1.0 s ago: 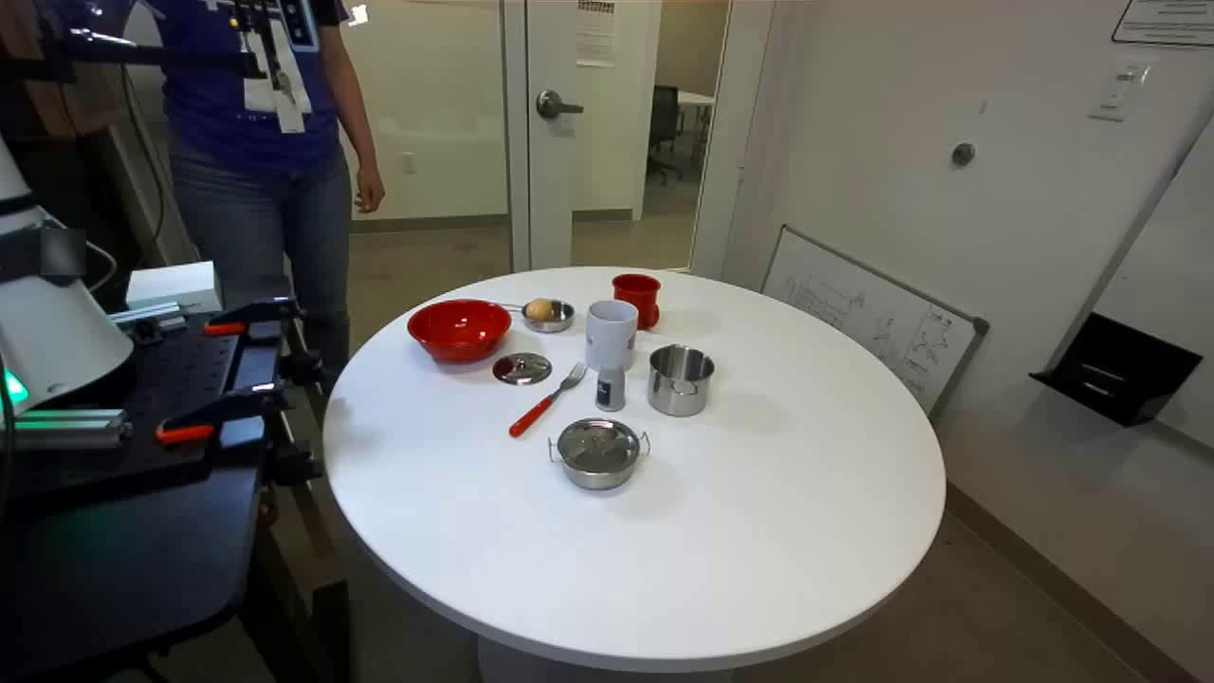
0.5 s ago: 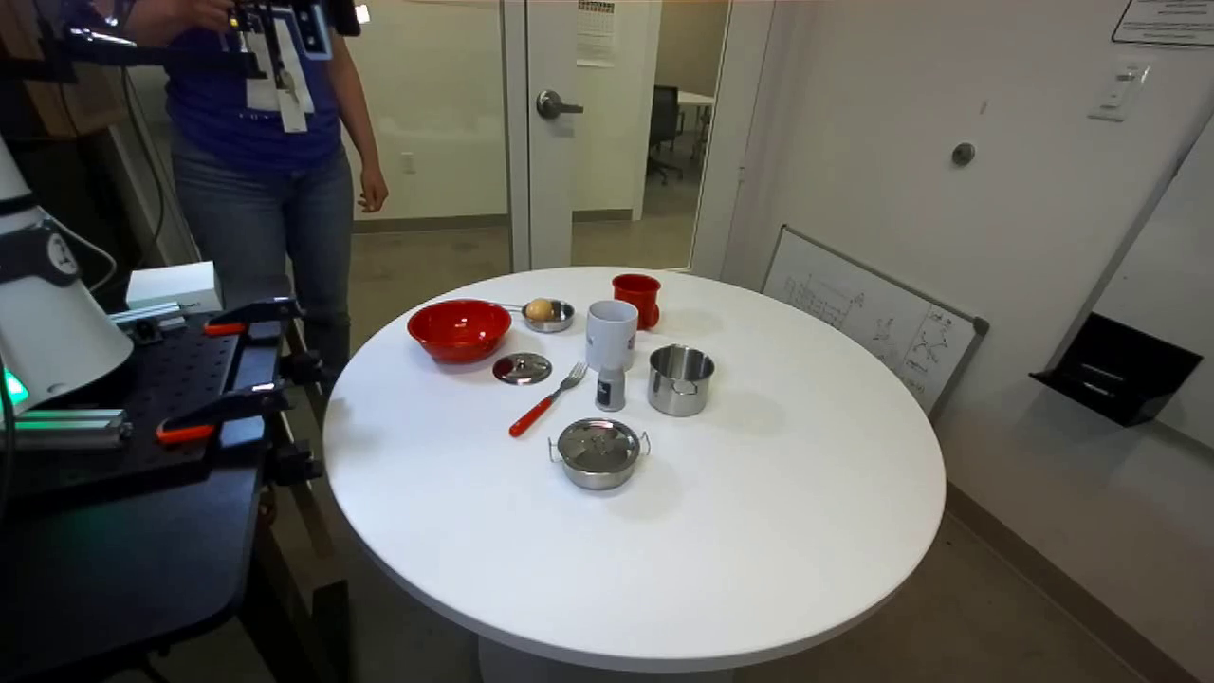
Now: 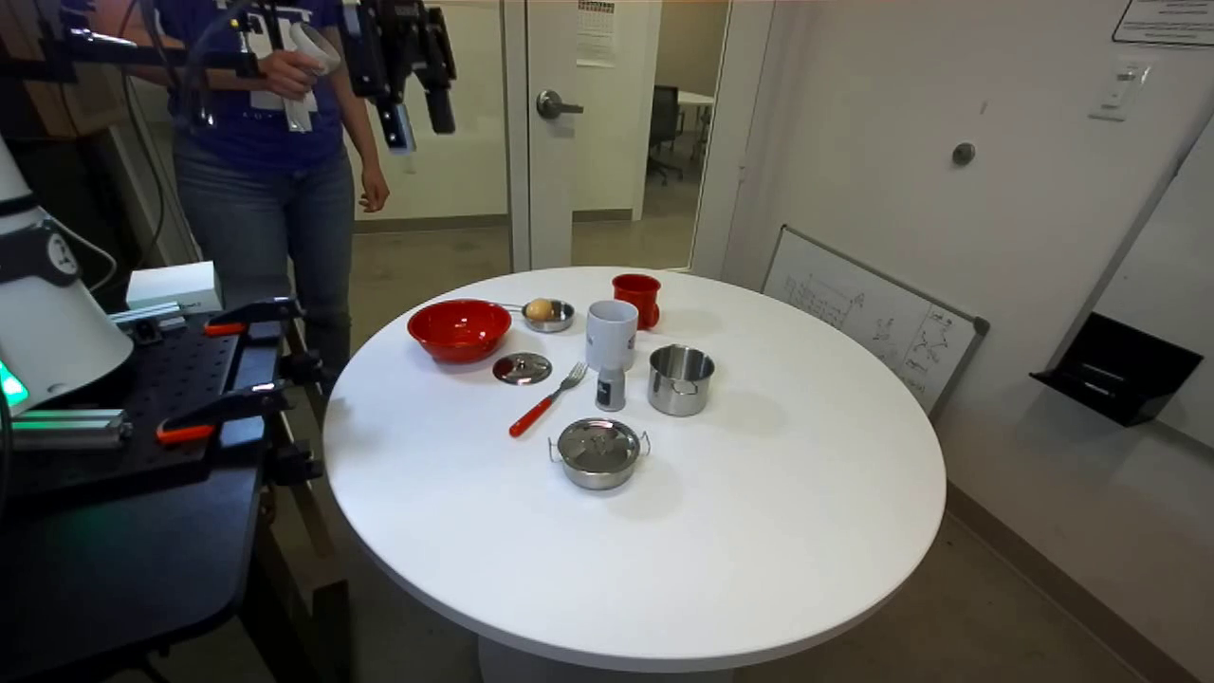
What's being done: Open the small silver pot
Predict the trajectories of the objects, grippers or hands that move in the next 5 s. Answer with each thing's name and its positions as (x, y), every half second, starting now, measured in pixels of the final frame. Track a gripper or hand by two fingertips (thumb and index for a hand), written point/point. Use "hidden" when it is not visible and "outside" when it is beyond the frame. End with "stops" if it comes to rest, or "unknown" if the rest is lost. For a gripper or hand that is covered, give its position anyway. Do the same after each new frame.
human hand on the left: (309, 61)/(322, 72) (295, 16)/(308, 28) (277, 36)/(291, 47) (260, 60)/(273, 71) (239, 79)/(252, 90) (203, 70)/(219, 82) (176, 63)/(194, 75) (196, 65)/(215, 78) (202, 73)/(218, 85) (205, 80)/(220, 95) (208, 84)/(223, 99)
gripper: (408, 151)/(447, 134) (464, 256)/(507, 240) (484, 275)/(526, 257) (508, 325)/(561, 299) (552, 374)/(600, 350) (556, 416)/(612, 397) (546, 427)/(606, 409) (557, 430)/(616, 409) (562, 429)/(619, 405) (562, 440)/(618, 414) (565, 452)/(619, 425)

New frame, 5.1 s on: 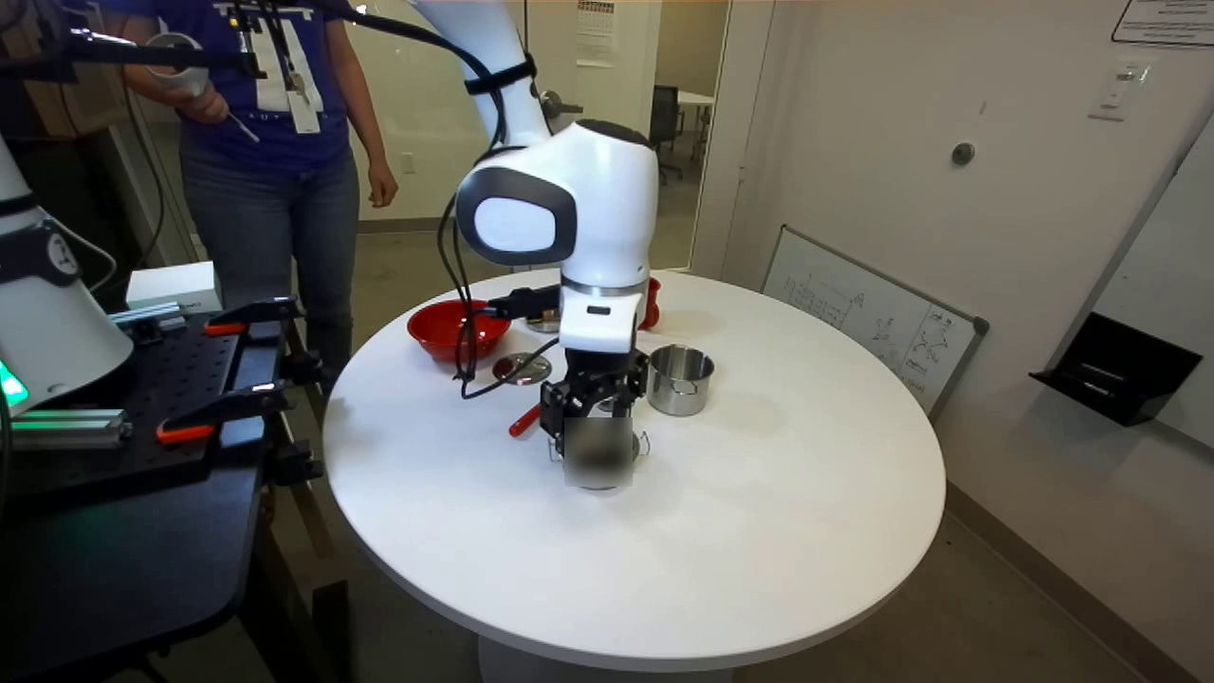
silver pot lid: (598, 446) (598, 446) (601, 434) (604, 422) (607, 410) (554, 403) (495, 444) (492, 471) (499, 490) (510, 507) (520, 524)
human hand on the left: (209, 85)/(224, 101) (207, 84)/(222, 99) (187, 58)/(203, 71) (167, 31)/(183, 42) (146, 4)/(163, 13) outside (123, 57)/(144, 74) (138, 93)/(160, 114) outside outside outside
gripper: (568, 455)/(619, 429) (587, 456)/(613, 442) (604, 449)/(606, 448) (604, 449)/(607, 448) (611, 412)/(614, 410) (559, 403)/(563, 402) (500, 445)/(504, 443) (493, 468)/(497, 466) (510, 505)/(514, 503) (520, 525)/(534, 518) (509, 539)/(563, 517)

